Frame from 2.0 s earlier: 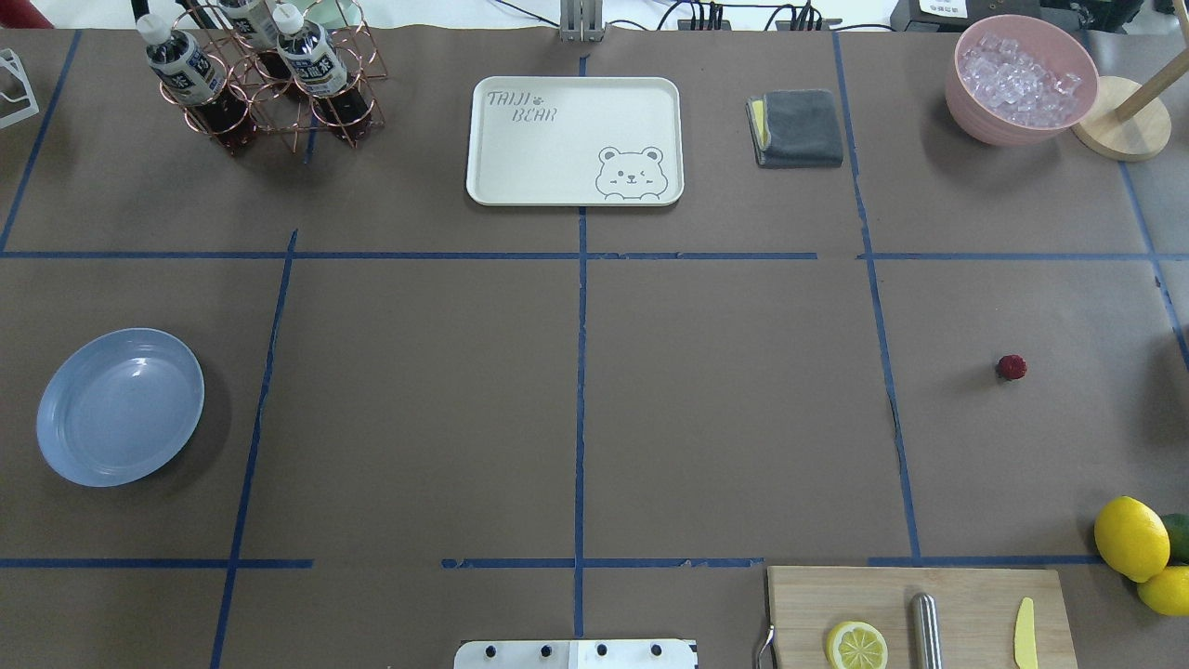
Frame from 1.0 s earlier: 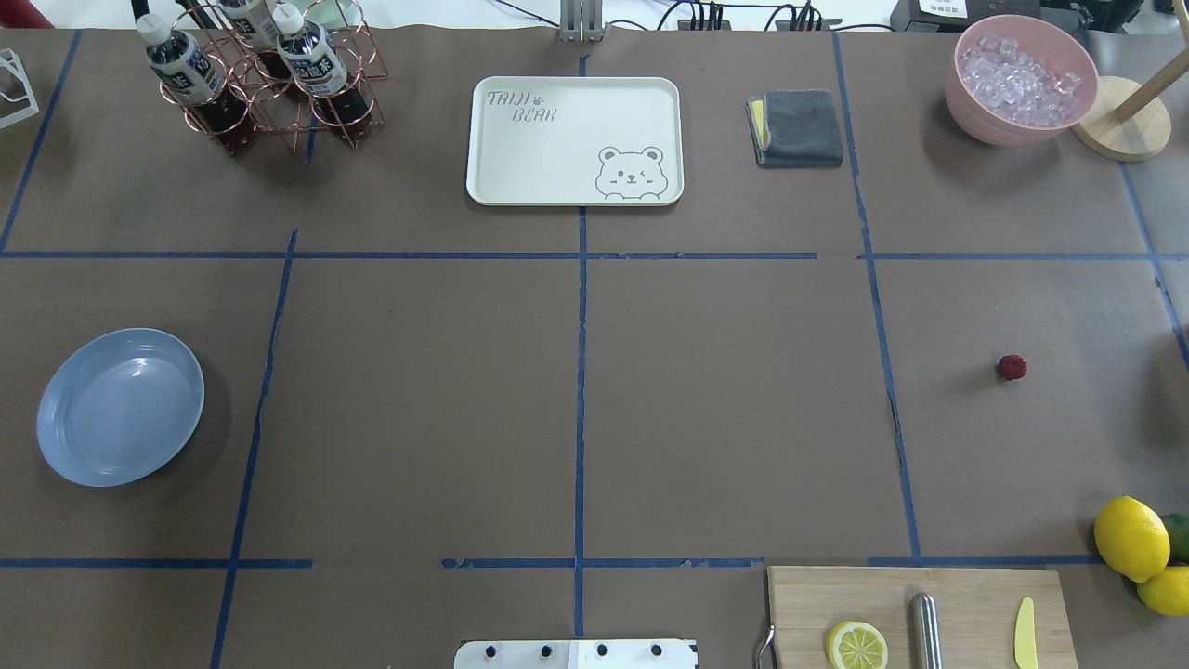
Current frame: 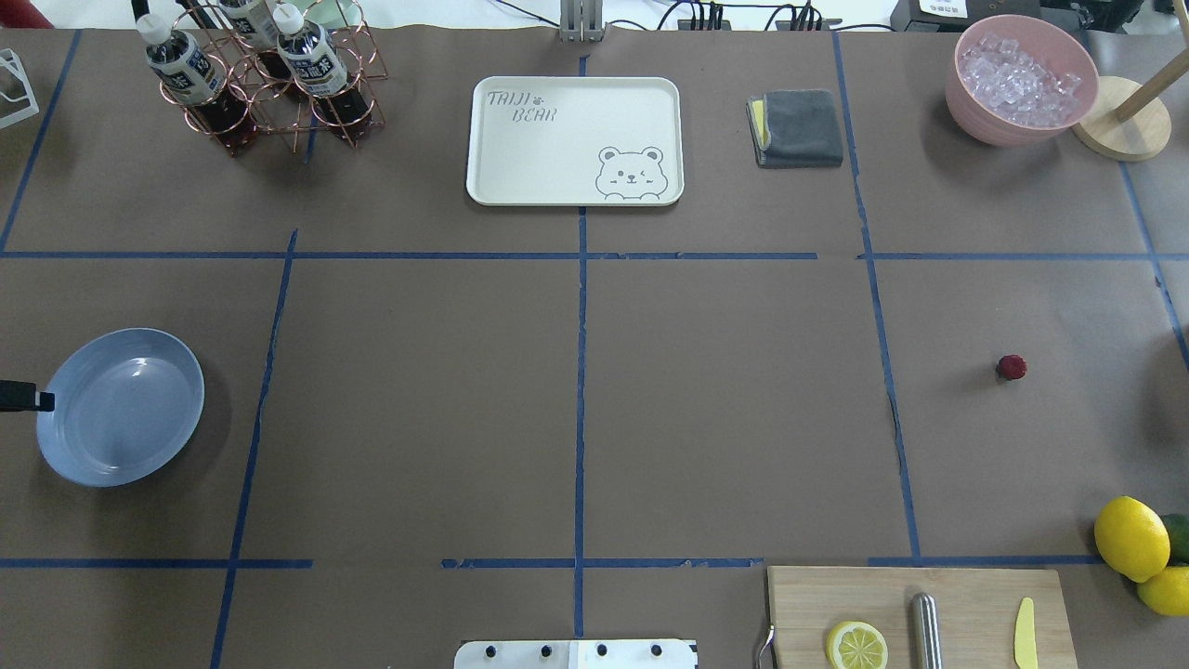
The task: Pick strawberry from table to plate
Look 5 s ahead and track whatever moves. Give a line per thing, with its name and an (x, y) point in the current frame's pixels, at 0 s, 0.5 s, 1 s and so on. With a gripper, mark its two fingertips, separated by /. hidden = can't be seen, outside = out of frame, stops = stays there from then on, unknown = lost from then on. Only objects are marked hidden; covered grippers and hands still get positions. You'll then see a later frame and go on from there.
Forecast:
blue plate: (121, 407) (121, 407) (118, 407) (119, 407) (176, 342) (314, 214) (427, 278) (540, 343) (574, 367) stops
robot's left gripper: outside/(42, 397) (11, 407)/(65, 400) (34, 407)/(58, 404) (46, 408)/(50, 408) (59, 345)/(62, 344) (242, 222)/(246, 221) (436, 301)/(439, 299) (486, 372)/(490, 370) (490, 392)/(502, 385) (424, 335)/(483, 310) (397, 304)/(466, 275)
robot's right gripper: outside outside outside outside outside outside (1112, 244)/(1181, 248) (1061, 276)/(1127, 280) (1049, 286)/(1115, 288) (1015, 308)/(1082, 309) (991, 351)/(1058, 347)

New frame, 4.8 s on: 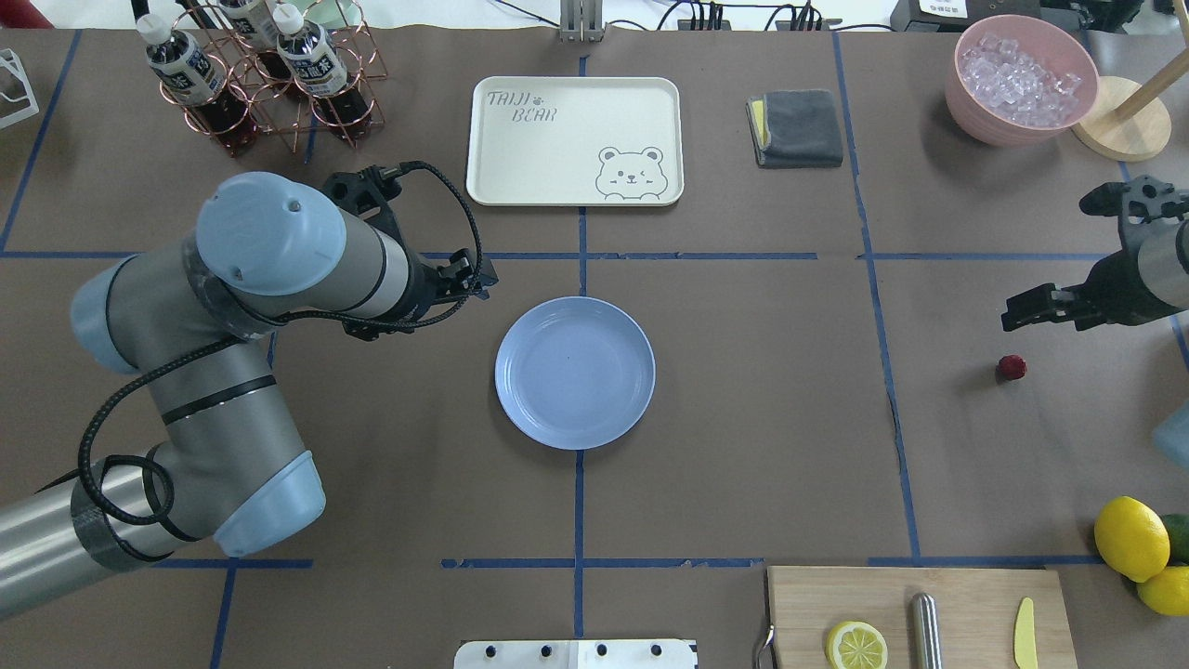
red strawberry: (1011, 368) (1011, 368) (1011, 368) (977, 339) (933, 300) (773, 278) (670, 300) (613, 333) (572, 362) stops
robot's left gripper: (404, 313)/(472, 284) (391, 298)/(460, 268) (384, 293)/(453, 263) (382, 290)/(450, 260) (322, 230)/(396, 208) (213, 194)/(292, 189) (93, 154)/(178, 166) (11, 119)/(101, 141) (6, 118)/(96, 140) (1, 119)/(91, 140) outside/(28, 149)
robot's right gripper: (998, 334)/(1065, 332) (984, 360)/(1050, 356) (983, 363)/(1031, 359) (990, 359)/(1011, 357) (925, 298)/(947, 297) (757, 266)/(782, 267) (624, 306)/(649, 306) (568, 343)/(591, 343) (552, 355)/(589, 355) (541, 333)/(611, 334) (659, 209)/(736, 208)

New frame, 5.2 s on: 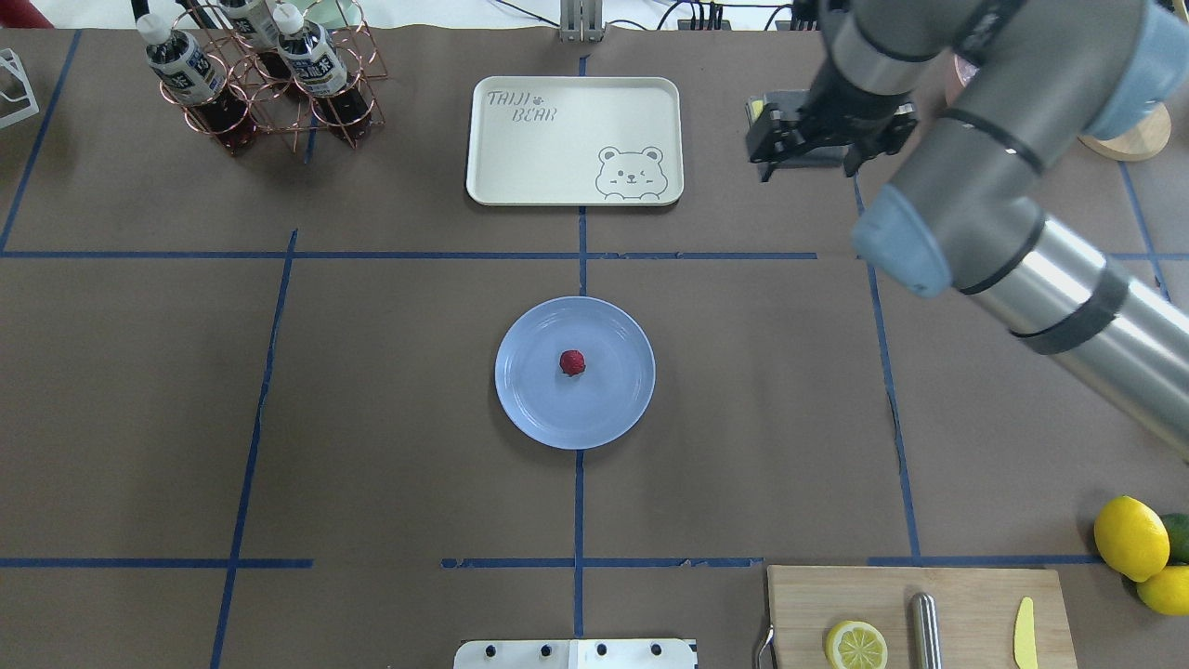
robot's right gripper: (762, 177)/(840, 172) (1062, 194)/(1132, 173) outside outside outside outside stops

